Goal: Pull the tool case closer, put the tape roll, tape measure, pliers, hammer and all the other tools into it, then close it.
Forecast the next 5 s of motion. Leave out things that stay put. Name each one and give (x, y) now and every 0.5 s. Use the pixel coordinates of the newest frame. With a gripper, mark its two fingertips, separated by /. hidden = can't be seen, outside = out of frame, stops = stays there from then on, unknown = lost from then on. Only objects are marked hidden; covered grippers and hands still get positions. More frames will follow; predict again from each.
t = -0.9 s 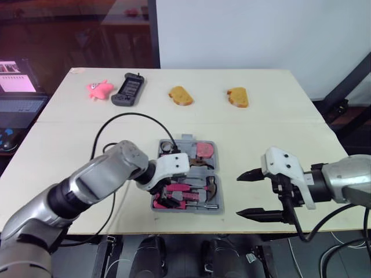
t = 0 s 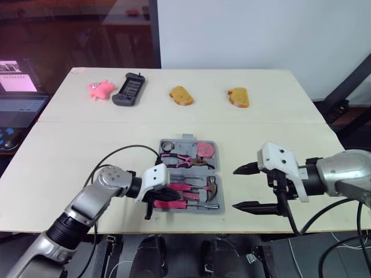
grey tool case: (187, 176) (187, 176) (187, 176) (187, 176) (187, 176) (189, 179) (191, 185) (190, 190) stops
left gripper: (181, 196)/(180, 198) (171, 194)/(170, 196) (148, 182)/(146, 184) (141, 172)/(140, 174) (158, 170)/(157, 172) (163, 173)/(161, 175) (163, 179)/(161, 181) (162, 185)/(160, 186) (143, 184)/(142, 186) (173, 207)/(172, 210) (184, 208)/(182, 210)
right gripper: (233, 173)/(232, 206) (237, 173)/(235, 202) (245, 173)/(241, 193) (229, 177)/(228, 179) (219, 173)/(219, 174) (214, 174)/(214, 176) (214, 179)/(215, 180) (214, 184)/(215, 186) (234, 186)/(233, 188) (228, 169)/(221, 183) (219, 167)/(215, 169)

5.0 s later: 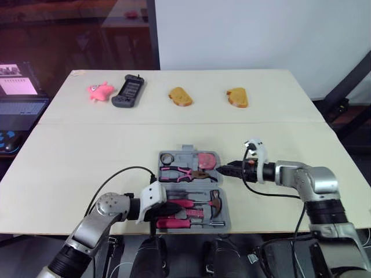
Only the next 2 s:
left gripper: (184, 207)/(182, 210) (183, 211)/(181, 214) (182, 212)/(180, 215) (133, 196)/(132, 198) (97, 183)/(96, 185)
right gripper: (220, 167)/(216, 169) (201, 158)/(202, 161) (198, 147)/(202, 152) (204, 153)/(212, 159) (209, 159)/(219, 166)

